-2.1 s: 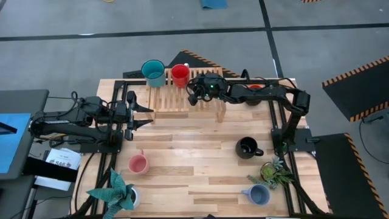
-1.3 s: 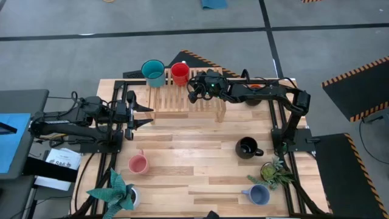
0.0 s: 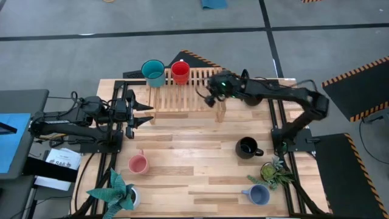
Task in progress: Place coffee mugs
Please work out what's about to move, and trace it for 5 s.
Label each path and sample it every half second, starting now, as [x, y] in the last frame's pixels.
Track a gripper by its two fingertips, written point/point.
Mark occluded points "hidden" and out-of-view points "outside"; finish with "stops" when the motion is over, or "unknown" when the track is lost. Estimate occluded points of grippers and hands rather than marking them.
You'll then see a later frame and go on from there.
black mug with orange interior: [254, 95] [254, 95] [254, 95] [254, 95] [250, 88] [246, 81] [230, 80] [214, 78] [207, 77] stops
robot's right gripper: [206, 88]/[206, 88] [235, 95]/[237, 93] [243, 94]/[251, 89] [245, 101]/[252, 96] [251, 98]/[251, 98] [232, 81]/[233, 80] [206, 87]/[206, 87] [203, 88]/[204, 87] [198, 84]/[201, 79] [197, 80]/[200, 75] [207, 76]/[210, 71]

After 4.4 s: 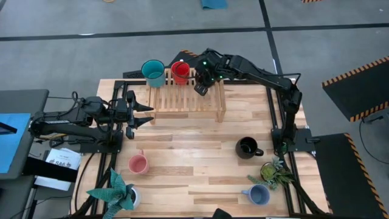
pink mug: [139, 164] [139, 164] [139, 164] [139, 164] [139, 164] [139, 164] [139, 164] [140, 164] [146, 160] [156, 140] [159, 106]
robot's left gripper: [153, 109]/[153, 117] [153, 109]/[153, 117] [153, 110]/[154, 118] [154, 111]/[154, 119] [157, 137]/[154, 144] [145, 151]/[142, 157] [147, 155]/[143, 161] [147, 156]/[144, 161] [153, 154]/[153, 155] [154, 137]/[154, 137] [154, 96]/[154, 96]
robot's right gripper: [198, 82]/[201, 77] [203, 73]/[206, 68] [223, 102]/[226, 97] [228, 118]/[230, 112] stops

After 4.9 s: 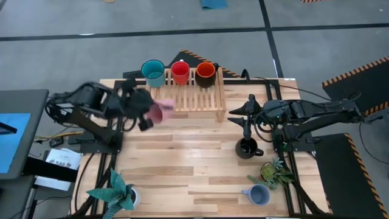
pink mug: [160, 111] [154, 92] [157, 93] [152, 95] stops
robot's left gripper: [155, 102]/[155, 102] [145, 86]/[145, 86] [152, 87]/[152, 87] [148, 92]/[148, 92] [146, 91]/[146, 91] [148, 86]/[151, 88] [148, 82]/[152, 86] [150, 68]/[153, 73] [152, 104]/[152, 111] [152, 110]/[152, 118] [153, 112]/[152, 120]

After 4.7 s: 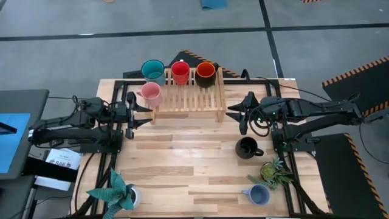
all-black mug: [247, 148] [247, 148] [247, 148] [247, 148] [247, 148] [247, 148] [247, 148] [247, 148] [247, 149] [229, 143] [195, 116]
robot's right gripper: [226, 114]/[227, 108] [226, 114]/[227, 108] [231, 117]/[233, 113] [247, 133]/[249, 129] [247, 144]/[248, 139] [246, 143]/[247, 138] [246, 145]/[247, 140] [246, 143]/[246, 137] [246, 141]/[245, 137] [234, 142]/[234, 141] [194, 100]/[194, 99]

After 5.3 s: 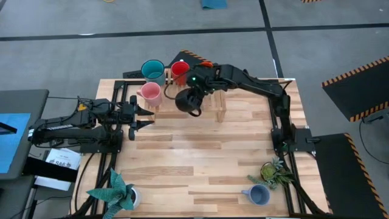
all-black mug: [188, 101] [184, 97] [182, 97] [182, 97] [180, 98] [174, 99] stops
robot's left gripper: [154, 114]/[154, 121] [154, 114]/[154, 121] [154, 114]/[154, 121] [154, 114]/[154, 120] [154, 114]/[154, 120] [154, 114]/[154, 121] [154, 114]/[154, 121] [154, 114]/[154, 121] [154, 114]/[154, 121] [154, 113]/[154, 120] [153, 126]/[150, 133]
robot's right gripper: [193, 92]/[194, 91] [190, 88]/[190, 87] [187, 90]/[189, 88] [183, 89]/[186, 84] [179, 88]/[182, 83] [175, 87]/[178, 82] [176, 86]/[178, 81] [196, 99]/[198, 93] [215, 114]/[216, 108] [223, 122]/[224, 116] [221, 126]/[221, 120]

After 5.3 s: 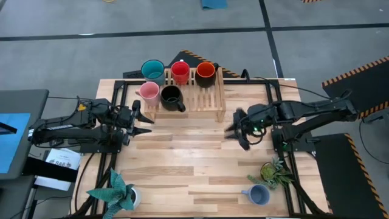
light blue mug: [258, 195] [258, 195] [258, 195] [248, 191] [223, 155] [206, 105] [204, 100] [204, 99] [203, 99] [203, 98] [203, 95]
robot's right gripper: [224, 139]/[224, 133] [253, 184]/[253, 178] [258, 191]/[258, 184] [257, 188]/[257, 187] [221, 154]/[221, 153] [211, 96]/[212, 95] [211, 94]/[211, 94] [209, 94]/[210, 92] [206, 93]/[207, 91] [206, 91]/[206, 89] [204, 89]/[206, 85]

